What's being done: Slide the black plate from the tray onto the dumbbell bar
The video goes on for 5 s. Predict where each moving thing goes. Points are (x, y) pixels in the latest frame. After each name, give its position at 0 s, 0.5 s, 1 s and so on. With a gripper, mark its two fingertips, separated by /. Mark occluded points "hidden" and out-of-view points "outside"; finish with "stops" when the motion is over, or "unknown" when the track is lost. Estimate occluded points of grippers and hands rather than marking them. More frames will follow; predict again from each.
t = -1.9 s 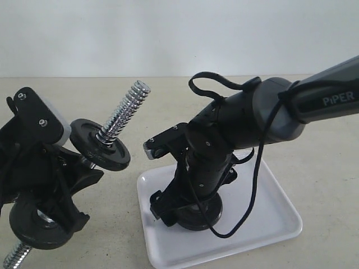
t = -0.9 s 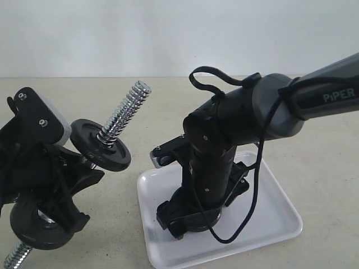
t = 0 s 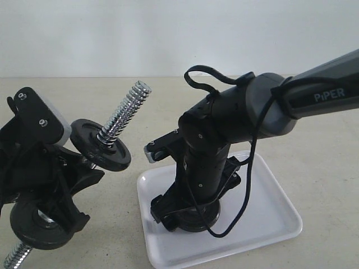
black weight plate: (195, 212) (194, 212) (195, 200) (203, 153) (210, 100) (189, 98) (177, 107) (171, 122) (166, 123) (154, 133) (142, 142)
chrome dumbbell bar with black plates: (74, 180) (74, 180) (74, 180) (74, 180) (75, 181) (80, 186) (83, 190) (85, 194) (85, 194) (89, 195) (93, 196)
robot's left gripper: (91, 158)/(101, 170) (91, 158)/(101, 170) (91, 158)/(101, 170) (91, 158)/(101, 170) (92, 158)/(102, 170) (101, 165)/(109, 180) (107, 170)/(114, 186) (111, 174)/(117, 190) (112, 172)/(117, 189) (120, 172)/(124, 192) (119, 172)/(124, 192)
robot's right gripper: (176, 234)/(219, 202) (178, 231)/(215, 204) (175, 223)/(213, 197) (175, 161)/(221, 135) (185, 105)/(241, 82) (157, 100)/(217, 85) (140, 101)/(202, 91) (139, 129)/(196, 113) (125, 135)/(182, 115) (98, 154)/(161, 136) (97, 153)/(161, 136)

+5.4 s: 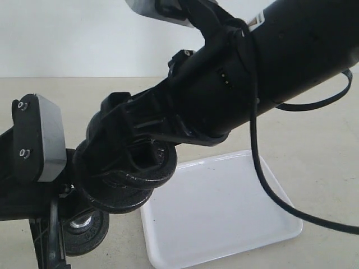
black weight plate: (132, 149) (128, 161) (115, 167) (99, 145) (84, 129) (69, 114) (69, 128) (69, 141) (72, 157) (83, 171) (91, 172)
chrome dumbbell bar with black plates: (96, 197) (96, 198) (88, 193) (75, 183) (69, 178) (63, 174) (64, 185) (65, 196) (67, 207) (74, 216) (82, 216)
robot's left gripper: (119, 171)/(123, 191) (119, 173)/(123, 193) (114, 168)/(119, 187) (97, 152)/(106, 167) (79, 141)/(92, 149) (69, 139)/(83, 142) (70, 163)/(84, 164) (66, 177)/(81, 176) (70, 189)/(84, 186) (75, 205)/(90, 202) (81, 208)/(95, 204)
robot's right gripper: (97, 153)/(160, 134) (91, 144)/(163, 121) (94, 142)/(165, 119) (101, 143)/(169, 117) (109, 173)/(172, 143) (151, 181)/(157, 178) (156, 185)/(157, 185) (170, 206)/(171, 206) (184, 222)/(185, 221) stops

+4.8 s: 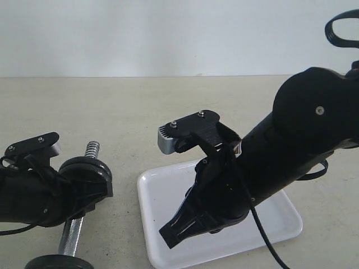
black weight plate: (86, 173) (99, 171) (109, 171) stops
chrome dumbbell bar with black plates: (75, 216) (92, 216) (104, 214) stops
robot's left gripper: (77, 207)/(91, 204) (88, 209)/(102, 203) (109, 205)/(122, 199) (109, 206)/(122, 199) (109, 206)/(122, 199) (106, 204)/(128, 196) (100, 204)/(137, 191) (100, 204)/(137, 191) (99, 204)/(136, 191) (100, 197)/(137, 183) (90, 125)/(125, 105)
robot's right gripper: (184, 222)/(185, 221) (192, 231)/(193, 230) (207, 242)/(208, 242) (206, 239)/(207, 238) stops

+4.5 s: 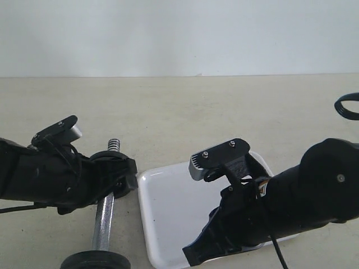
robot's left gripper: (100, 197)/(137, 183) (90, 125)/(125, 105) outside outside outside outside outside outside outside outside outside
robot's right gripper: (205, 235)/(206, 235) (205, 237)/(206, 236) (206, 242)/(207, 241) (205, 242)/(206, 241) (205, 245)/(206, 245) (205, 246)/(206, 246) (205, 246)/(205, 246) (205, 246)/(205, 246) (204, 243)/(205, 243) stops

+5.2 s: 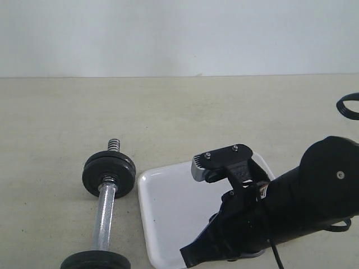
robot's right gripper: (204, 244)/(205, 243) (216, 244)/(217, 244) (232, 224)/(233, 224) (232, 213)/(232, 213) (232, 214)/(232, 214) (232, 214)/(232, 214) (232, 208)/(232, 208) (232, 205)/(232, 205) stops

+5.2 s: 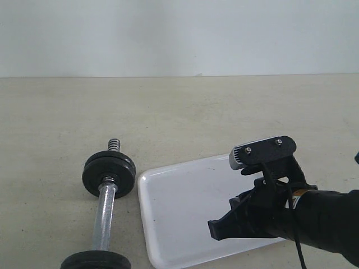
black weight plate: (110, 171) (110, 171) (110, 171) (110, 171) (106, 171) (100, 172) (94, 172) (89, 172) (85, 173) (81, 173) (79, 173)
chrome dumbbell bar with black plates: (104, 216) (104, 216) (104, 216) (104, 216) (100, 216) (92, 217) (85, 217) (80, 218) (75, 218) (71, 219) (68, 219)
robot's right gripper: (232, 205)/(232, 205) (232, 205)/(232, 205) (232, 205)/(232, 205) (232, 205)/(232, 205) (232, 205)/(232, 205) (231, 199)/(231, 199) (241, 130)/(242, 130) (297, 96)/(297, 96) outside outside outside

